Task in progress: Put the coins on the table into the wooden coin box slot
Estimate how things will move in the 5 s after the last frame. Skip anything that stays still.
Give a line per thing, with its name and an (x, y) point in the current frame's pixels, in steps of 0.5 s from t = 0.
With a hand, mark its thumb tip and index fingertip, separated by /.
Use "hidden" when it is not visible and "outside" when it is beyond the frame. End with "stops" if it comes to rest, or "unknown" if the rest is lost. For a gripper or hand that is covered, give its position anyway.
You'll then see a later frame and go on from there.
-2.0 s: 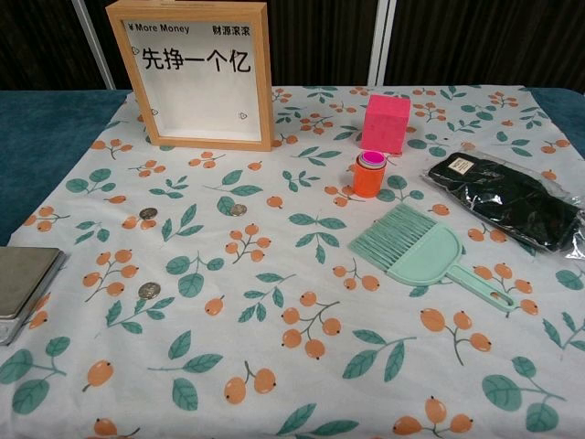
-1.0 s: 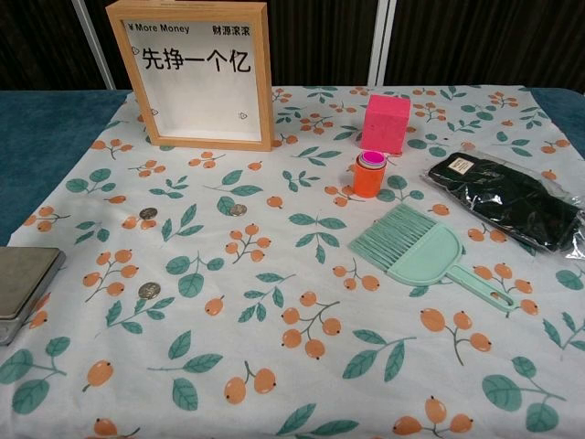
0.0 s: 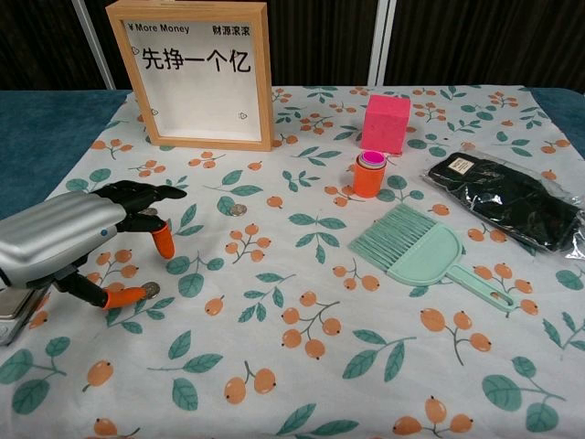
silver coin: (149, 290) (149, 290) (148, 291) (149, 290) (138, 289) (130, 283) (120, 276) (109, 192) (109, 35) hidden hidden
robot hand with orange fingertips: (144, 293)/(169, 256) (146, 300)/(166, 276) (144, 301)/(159, 283) (144, 300)/(156, 286) (142, 296)/(145, 288) (137, 289)/(138, 283) (127, 282)/(129, 275) (117, 201)/(120, 193) (118, 48)/(122, 39) outside outside

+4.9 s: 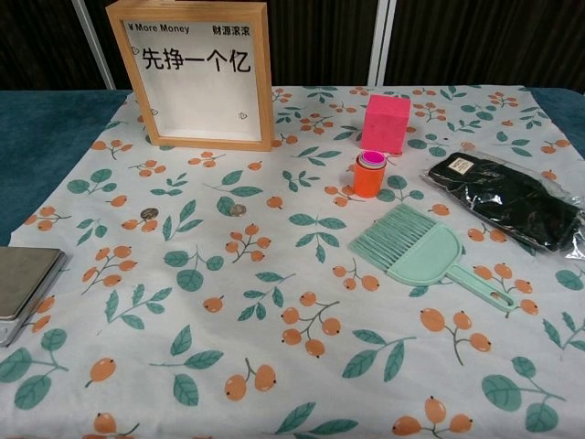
silver coin: hidden hidden hidden (167, 0) (198, 117) (193, 127) (190, 132) (190, 133) hidden hidden (190, 133)
robot hand with orange fingertips: outside outside outside outside outside outside outside (159, 139)/(171, 113) (186, 197)/(198, 174) (209, 219)/(224, 195) (224, 220)/(238, 197)

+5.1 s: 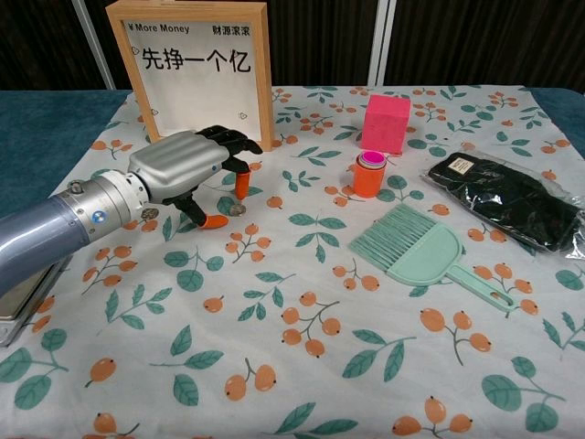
silver coin: (238, 209) (238, 209) (238, 213) (232, 212) (229, 203) (221, 209) (214, 176) hidden hidden hidden hidden
robot hand with orange fingertips: (227, 220)/(240, 198) (231, 219)/(240, 204) (233, 217)/(241, 209) (232, 216)/(234, 209) (231, 209)/(230, 202) (226, 213)/(227, 207) (219, 181)/(221, 175) (207, 30)/(211, 29) outside outside outside

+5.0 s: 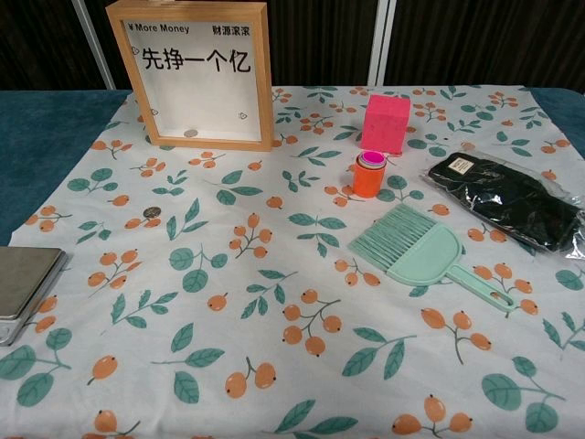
silver coin: hidden (167, 0) hidden hidden hidden hidden (238, 135) stops
robot hand with orange fingertips: outside outside (186, 0)/(186, 0) (189, 0)/(190, 0) (188, 0)/(189, 0) (191, 0)/(193, 0) outside outside (75, 78)/(82, 63) (100, 181)/(112, 166) (124, 205)/(139, 186)

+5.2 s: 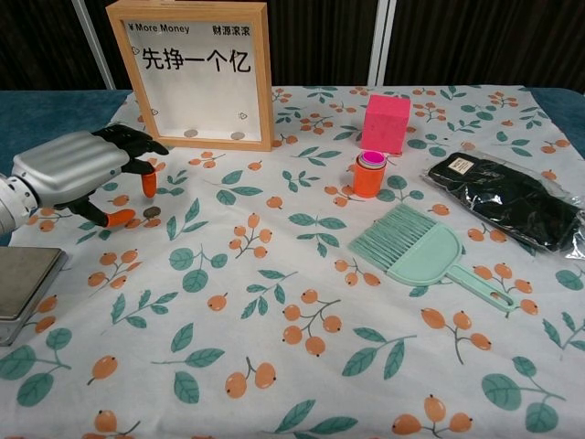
silver coin: (152, 212) (152, 212) (151, 213) (146, 213) (140, 212) (141, 214) (141, 214) (141, 214) (141, 214) (142, 213) (131, 213)
robot hand with orange fingertips: (133, 214)/(150, 195) (138, 219)/(157, 199) (142, 221)/(162, 205) (141, 221)/(156, 207) (136, 220)/(150, 206) (136, 220)/(152, 209) (131, 219)/(156, 200) (128, 221)/(145, 209) (129, 221)/(145, 211) (133, 222)/(147, 211) (133, 219)/(136, 214)

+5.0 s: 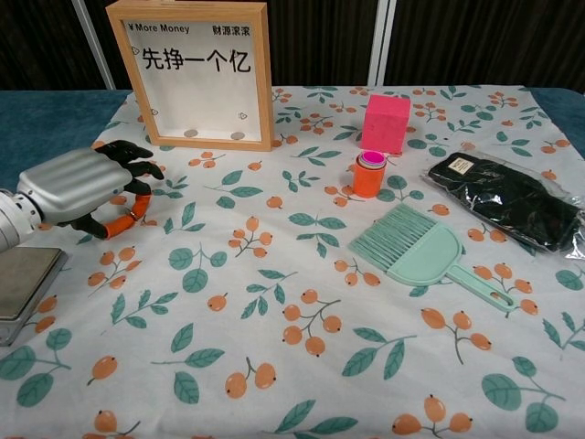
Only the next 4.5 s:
silver coin: (131, 213) (129, 209) (143, 142) hidden hidden hidden hidden hidden hidden hidden
robot hand with orange fingertips: (133, 219)/(136, 214) (130, 214)/(134, 209) (144, 148)/(149, 142) outside outside outside (188, 1)/(188, 0) stops

